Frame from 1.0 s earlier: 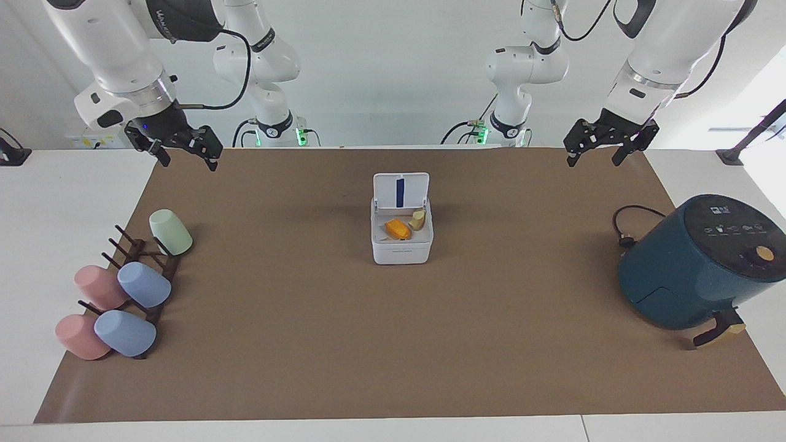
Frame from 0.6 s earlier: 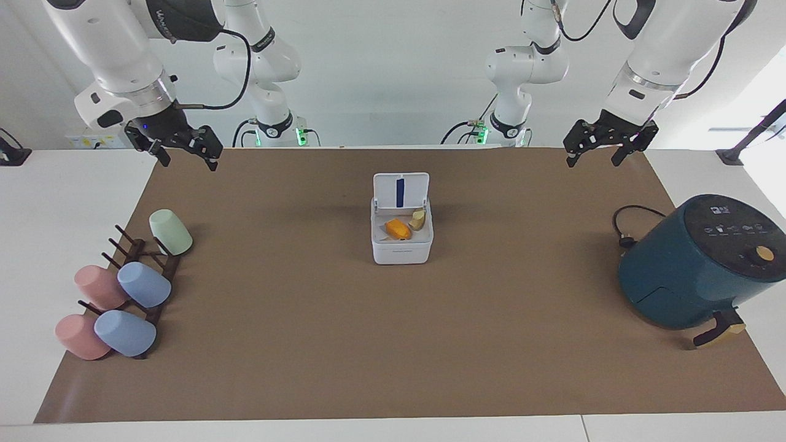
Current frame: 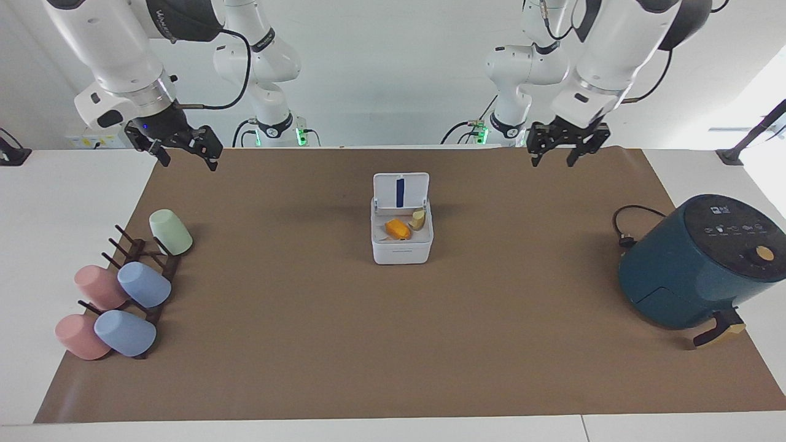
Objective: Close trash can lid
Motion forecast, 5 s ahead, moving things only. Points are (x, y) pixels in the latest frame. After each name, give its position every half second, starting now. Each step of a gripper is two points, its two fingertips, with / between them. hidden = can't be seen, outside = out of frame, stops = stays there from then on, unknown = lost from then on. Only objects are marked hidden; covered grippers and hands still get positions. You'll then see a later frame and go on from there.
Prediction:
white trash can lid: (400, 190) (400, 190) (400, 190) (400, 190) (400, 198) (400, 201) (402, 211) (402, 217) stops
robot's left gripper: (535, 164)/(568, 164) (440, 143)/(441, 143) (408, 157)/(409, 157) (403, 173)/(404, 173) (410, 189)/(411, 189) (406, 200)/(406, 200) (407, 219)/(407, 219) (412, 230)/(412, 230) stops

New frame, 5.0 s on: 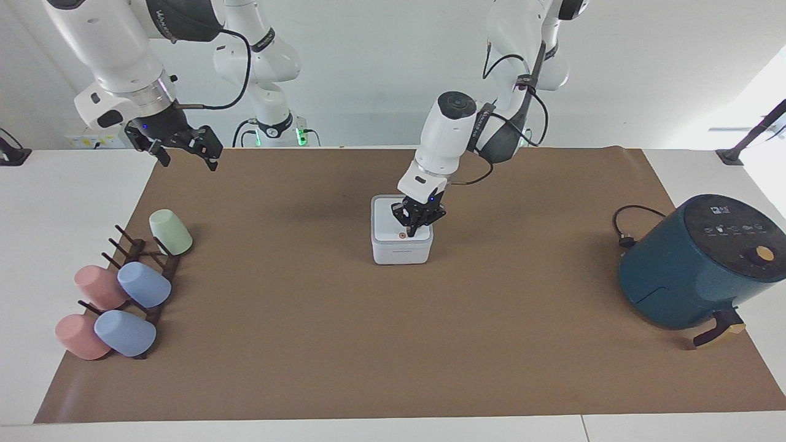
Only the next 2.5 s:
robot's left gripper: (410, 236)/(410, 236) (444, 212)/(445, 212) (532, 179)/(563, 180) (574, 156)/(616, 156) stops

